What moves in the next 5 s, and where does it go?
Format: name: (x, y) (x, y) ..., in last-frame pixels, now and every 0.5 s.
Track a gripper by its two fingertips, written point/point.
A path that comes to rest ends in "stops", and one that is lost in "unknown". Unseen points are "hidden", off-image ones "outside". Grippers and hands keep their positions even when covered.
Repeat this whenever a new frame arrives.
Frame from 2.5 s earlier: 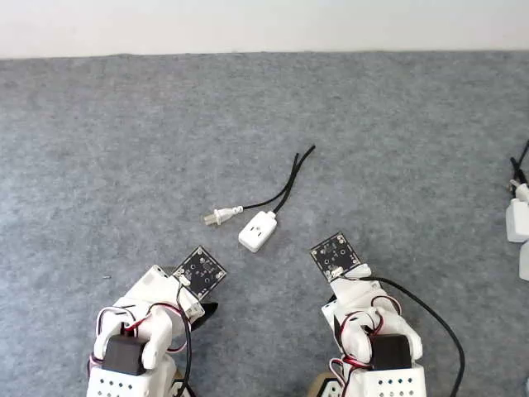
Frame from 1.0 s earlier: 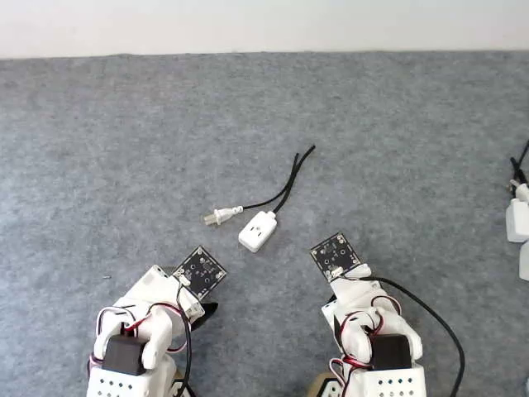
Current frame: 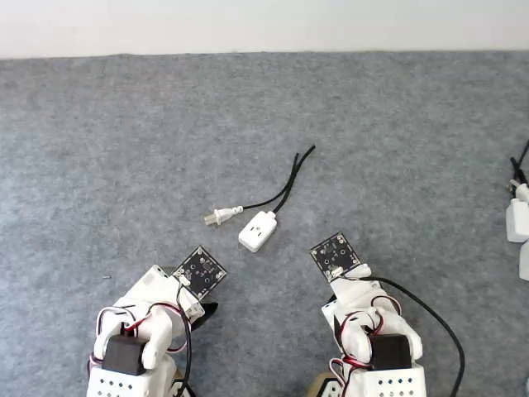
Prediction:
left gripper: (174, 270)/(218, 304) (174, 270)/(218, 304) (174, 270)/(218, 304) (174, 270)/(218, 304) (174, 270)/(218, 304) (174, 270)/(218, 304) (174, 268)/(218, 302) (174, 259)/(217, 292) (156, 233)/(202, 266) (134, 203)/(184, 236) (180, 190)/(231, 218)
right gripper: (329, 299)/(372, 278) (329, 299)/(372, 278) (329, 299)/(372, 278) (329, 299)/(372, 278) (329, 299)/(372, 278) (329, 299)/(372, 278) (329, 298)/(372, 277) (330, 292)/(373, 272) (338, 271)/(389, 247) (347, 246)/(409, 217) (349, 236)/(401, 210)

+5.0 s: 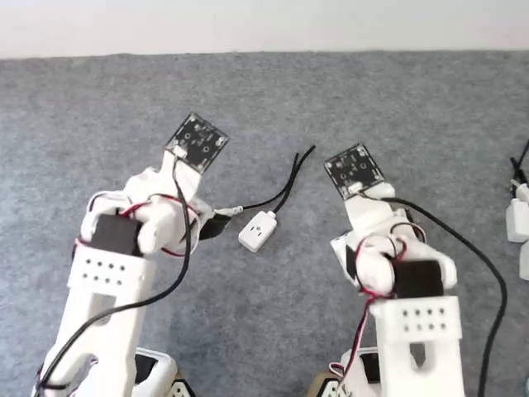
white plug with black cord: (241, 208) (241, 208) (241, 208) (241, 208) (237, 201) (232, 190) (225, 181) (230, 190) (231, 193) (233, 193) (233, 185)
left gripper: (180, 190)/(231, 218) (203, 198)/(243, 222) (213, 203)/(246, 222) (215, 204)/(246, 223) (217, 205)/(228, 214) (213, 197)/(221, 203) (206, 189)/(213, 196) (204, 188)/(231, 204) (211, 198)/(244, 219) (230, 194)/(254, 211) (239, 183)/(245, 188)
right gripper: (349, 236)/(401, 210) (346, 223)/(403, 198) (365, 204)/(431, 180) (365, 208)/(428, 184) (350, 218)/(409, 193) (347, 216)/(405, 193) (347, 215)/(405, 192) (346, 215)/(404, 192) (343, 217)/(399, 194) stops

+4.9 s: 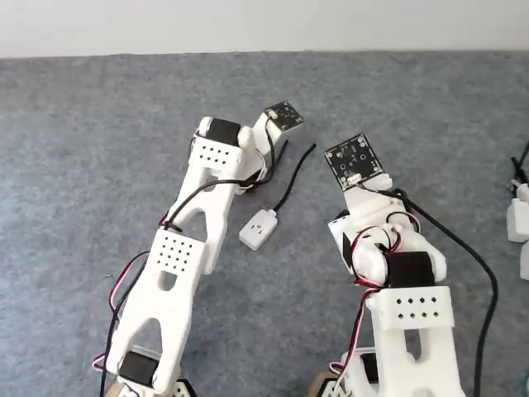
white plug with black cord: (235, 189) (225, 169) (208, 160) (190, 155) (184, 158) (182, 167) (177, 174) (156, 183) (153, 184) stops
left gripper: (242, 187)/(249, 192) (226, 169)/(231, 172) (203, 159)/(207, 162) (184, 159)/(188, 161) (178, 164)/(182, 166) (176, 170)/(180, 173) (171, 177)/(175, 180) (154, 190)/(159, 193) (156, 193)/(173, 204) stops

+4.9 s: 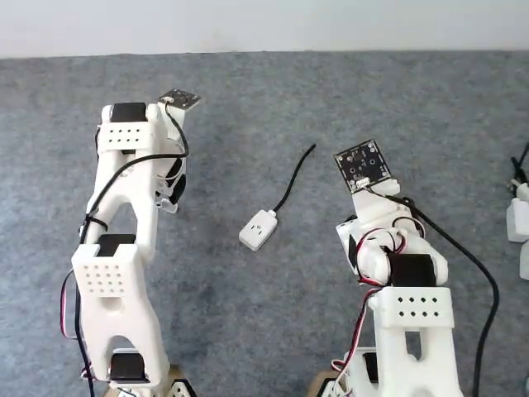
white plug with black cord: (153, 184) (144, 197) (139, 206) (139, 214) (140, 222) (140, 229) (139, 234) (136, 223) (144, 233) (151, 248) (152, 248)
left gripper: (156, 193)/(174, 204) (163, 198)/(172, 203) (166, 210)/(175, 218) (159, 215)/(167, 222) (152, 220)/(159, 227) (148, 225)/(155, 231) (150, 228)/(158, 235) (148, 206)/(156, 213) (159, 216)/(167, 223) (166, 230)/(176, 239) (155, 237)/(172, 252)

